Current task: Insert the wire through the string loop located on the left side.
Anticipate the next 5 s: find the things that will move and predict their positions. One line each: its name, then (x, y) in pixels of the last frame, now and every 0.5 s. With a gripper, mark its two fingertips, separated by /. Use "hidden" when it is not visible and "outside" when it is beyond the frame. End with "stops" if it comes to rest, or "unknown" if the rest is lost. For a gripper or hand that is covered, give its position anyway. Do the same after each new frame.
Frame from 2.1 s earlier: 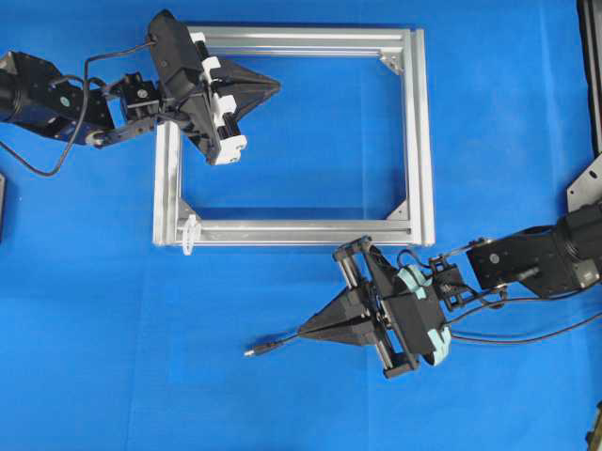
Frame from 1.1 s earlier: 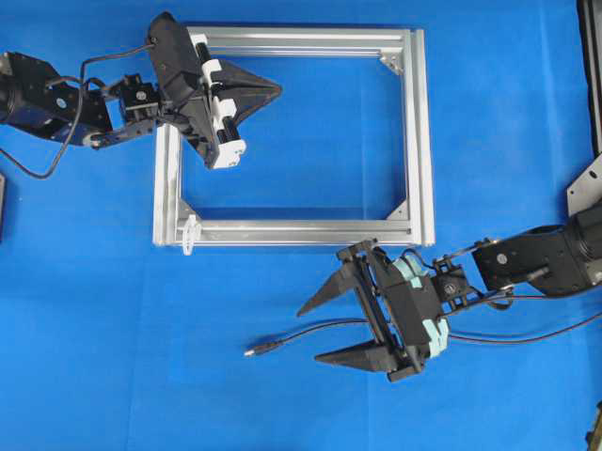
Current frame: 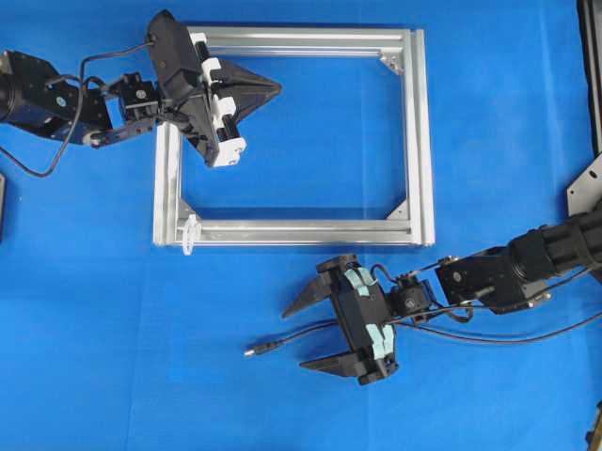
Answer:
black wire with plug: (425, 330) (424, 332) (425, 331) (425, 330) (426, 328) (427, 327) (426, 322) (421, 300) (416, 278) (410, 266) (404, 269)
robot's right gripper: (303, 373)/(287, 317) (297, 349)/(294, 338) (297, 343)/(297, 342) (303, 339)/(303, 338) (303, 339)/(303, 338) (303, 339)/(303, 338) (303, 323)/(302, 322) (296, 243)/(296, 242) (296, 241)/(296, 240) (262, 242)/(262, 241) (243, 236)/(243, 235)

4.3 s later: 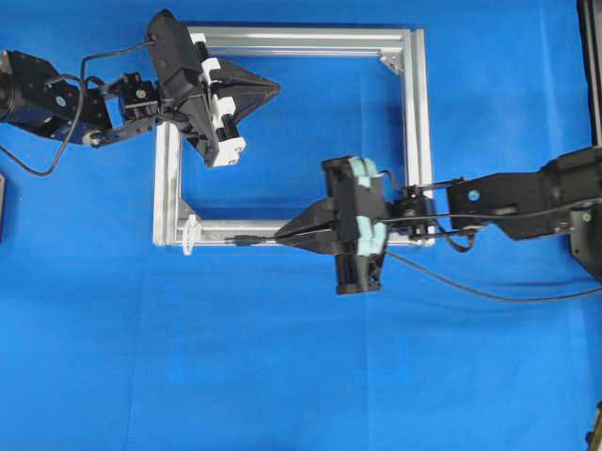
black wire with plug: (413, 265) (406, 268) (400, 271) (393, 274) (393, 274) (393, 274) (392, 274) (380, 274) (372, 276) stops
robot's left gripper: (280, 86)/(282, 89) (280, 86)/(281, 89) (280, 86)/(281, 89) (280, 86)/(282, 89) (280, 86)/(281, 90) (280, 86)/(281, 90) (280, 86)/(281, 90) (279, 87)/(281, 90) (279, 85)/(280, 88) (231, 96)/(232, 99) (152, 106)/(153, 109)
robot's right gripper: (281, 241)/(281, 240) (246, 241)/(246, 239) (243, 235)/(243, 234) (243, 235)/(243, 234) (243, 235)/(243, 234) (243, 235)/(243, 233) (243, 234)/(243, 233) (214, 235)/(214, 234) (196, 234)/(196, 233) stops

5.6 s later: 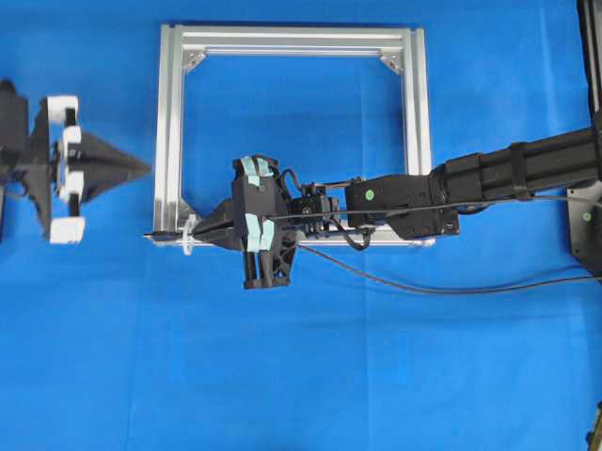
robot's left gripper: (146, 168)/(147, 172) (139, 217)/(138, 222) (145, 196)/(138, 245) (147, 189)/(138, 254) (173, 209)/(165, 270) (178, 213)/(171, 272) (178, 213)/(171, 273) (176, 234)/(174, 250) (176, 236)/(175, 244) stops
robot's right gripper: (196, 234)/(196, 233) (196, 234)/(196, 233) (196, 234)/(196, 233) (196, 234)/(196, 233) (196, 234)/(196, 233) (196, 234)/(196, 233) (196, 234)/(196, 233) (196, 234)/(196, 233) (199, 234)/(199, 233) (199, 249)/(200, 218) (207, 265)/(210, 205)

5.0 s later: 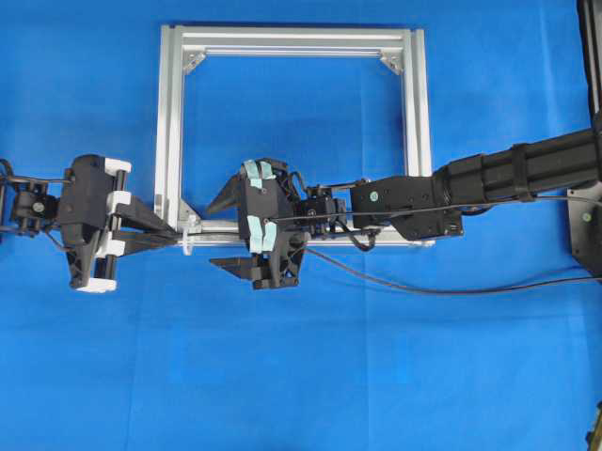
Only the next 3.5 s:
black wire with plug: (370, 278) (346, 284) (328, 280) (320, 278) (320, 278) (332, 279) stops
robot's left gripper: (176, 235)/(175, 243) (132, 236)/(131, 244) (84, 230)/(82, 239) (71, 219)/(70, 227) (69, 226)/(67, 234) (74, 206)/(62, 255) (78, 202)/(65, 251) (83, 191)/(69, 242)
robot's right gripper: (207, 265)/(210, 205) (210, 266)/(213, 206) (210, 266)/(213, 206) (210, 265)/(213, 205) (210, 265)/(213, 205) (210, 265)/(213, 205) (200, 257)/(203, 192) (201, 245)/(205, 173)

